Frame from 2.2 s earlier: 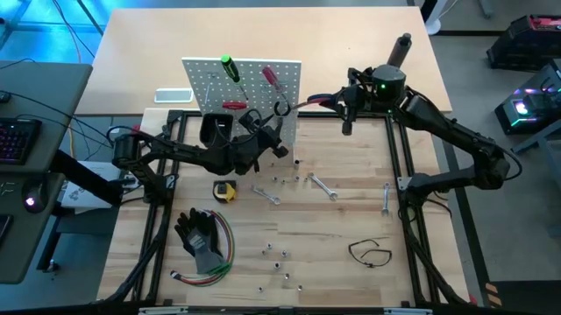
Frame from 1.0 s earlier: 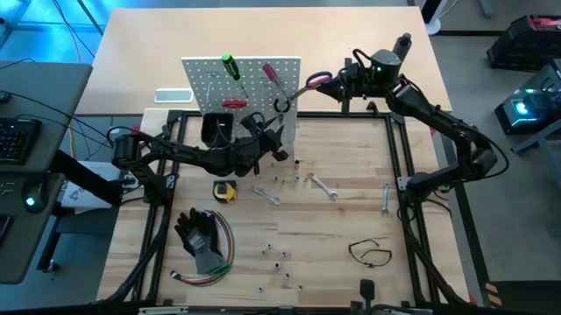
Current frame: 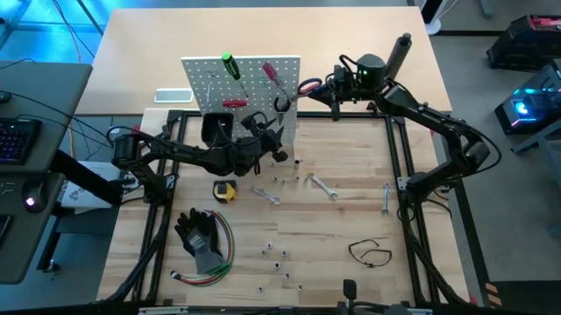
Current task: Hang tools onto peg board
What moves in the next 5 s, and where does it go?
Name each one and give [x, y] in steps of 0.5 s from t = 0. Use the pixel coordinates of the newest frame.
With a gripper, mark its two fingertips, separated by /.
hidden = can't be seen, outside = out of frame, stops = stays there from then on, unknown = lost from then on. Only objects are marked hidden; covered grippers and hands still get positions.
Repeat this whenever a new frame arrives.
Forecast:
red and blue scissors: [303, 90] [299, 94] [296, 95] [295, 95] [293, 99] [292, 102] [291, 102] [290, 102] [287, 100] stops
robot's left gripper: [276, 119]/[282, 126] [275, 117]/[282, 124] [275, 118]/[282, 125] [276, 119]/[282, 126] [276, 118]/[282, 126] [275, 119]/[282, 126] [263, 109]/[270, 116] [264, 115]/[271, 122] [259, 125]/[264, 133] stops
robot's right gripper: [308, 95]/[309, 93] [304, 99]/[304, 97] [301, 100]/[301, 97] [301, 96]/[301, 93] [298, 93]/[300, 88] [306, 91]/[308, 85] [316, 99]/[318, 93] [308, 107]/[309, 103] [303, 103]/[304, 97] [301, 100]/[302, 94] [297, 98]/[298, 92]

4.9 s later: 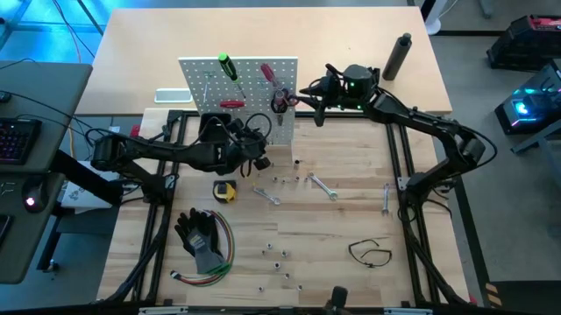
robot's left gripper: [260, 128]/[265, 136] [262, 130]/[267, 138] [264, 143]/[267, 152] [252, 169]/[254, 178] [245, 181]/[248, 190] [253, 179]/[256, 188] [254, 171]/[258, 179] [256, 169]/[259, 176] [256, 171]/[258, 178] [257, 172]/[259, 177] [260, 169]/[262, 176]
robot's right gripper: [298, 98]/[299, 93] [296, 97]/[298, 92] [306, 94]/[308, 89] [318, 129]/[320, 124] [318, 162]/[318, 156] [318, 190]/[318, 185] [316, 197]/[316, 191] [316, 196]/[316, 191] [315, 196]/[315, 190] [315, 195]/[314, 190] [308, 163]/[309, 158]

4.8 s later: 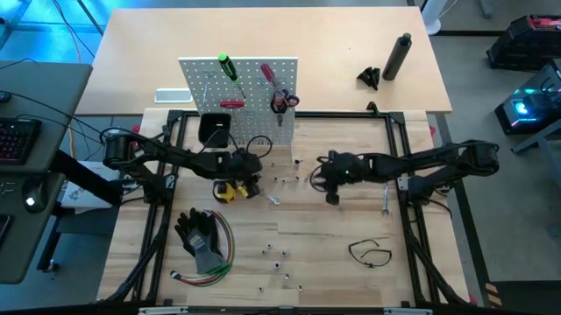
red and blue scissors: [283, 102] [283, 102] [278, 103] [275, 103] [274, 103] [277, 100] [279, 97] [289, 95] [305, 93] [317, 90] [327, 88]
white pegboard: [241, 100] [241, 100] [236, 100] [233, 101] [231, 100] [235, 99] [238, 97] [249, 94] [266, 90] [279, 88] [289, 85]
robot's right gripper: [312, 184]/[313, 178] [309, 139]/[310, 134] [293, 124]/[295, 116] [287, 125]/[288, 117] [283, 122]/[283, 112] [281, 120]/[281, 112] [281, 116]/[281, 113] [294, 113]/[294, 111] [309, 112]/[310, 110] [320, 109]/[320, 107] [329, 105]/[329, 103]

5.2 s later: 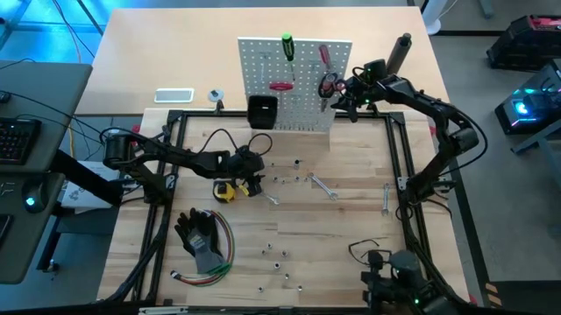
robot's left gripper: [262, 167]/[265, 175] [262, 167]/[265, 175] [261, 168]/[263, 177] [256, 175]/[257, 184] [257, 171]/[259, 180] [259, 171]/[260, 179] [258, 173]/[259, 180] [260, 175]/[260, 176] [261, 174]/[261, 175] [268, 153]/[268, 154] [265, 106]/[265, 108]
robot's right gripper: [332, 106]/[332, 104] [333, 105]/[333, 103] [338, 105]/[341, 98] [346, 110]/[348, 103] [345, 134]/[345, 126] [338, 160]/[337, 151] [335, 177]/[333, 167] [333, 185]/[331, 175] [332, 188]/[330, 177] [326, 202]/[326, 192] [326, 205]/[325, 196]

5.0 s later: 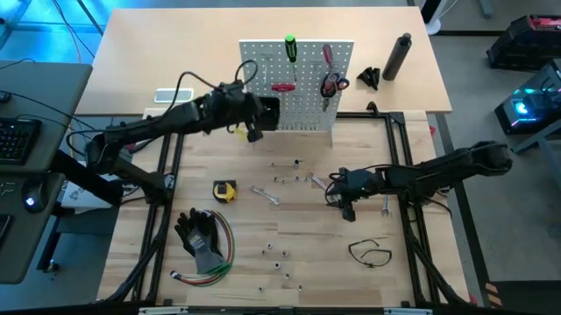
robot's left gripper: [265, 106]/[265, 108] [264, 110]/[265, 112] [263, 108]/[265, 113] [264, 109]/[267, 118] [266, 155]/[267, 165] [267, 177]/[268, 185] [262, 182]/[264, 190] stops
robot's right gripper: [326, 205]/[325, 196] [323, 204]/[323, 195] [322, 201]/[322, 191] [317, 188]/[318, 179] [314, 172]/[315, 163] [305, 161]/[307, 153] [296, 161]/[298, 153] [295, 164]/[296, 156] [295, 167]/[296, 159] stops

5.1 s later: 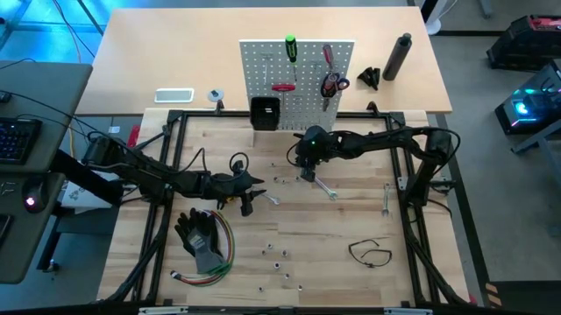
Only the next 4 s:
robot's right gripper: [294, 165]/[295, 161] [284, 164]/[285, 160] [269, 147]/[269, 142] [269, 105]/[270, 100] [266, 108]/[267, 104] [267, 110]/[268, 104] [265, 114]/[268, 105] [269, 130]/[270, 118] [297, 151]/[297, 139]

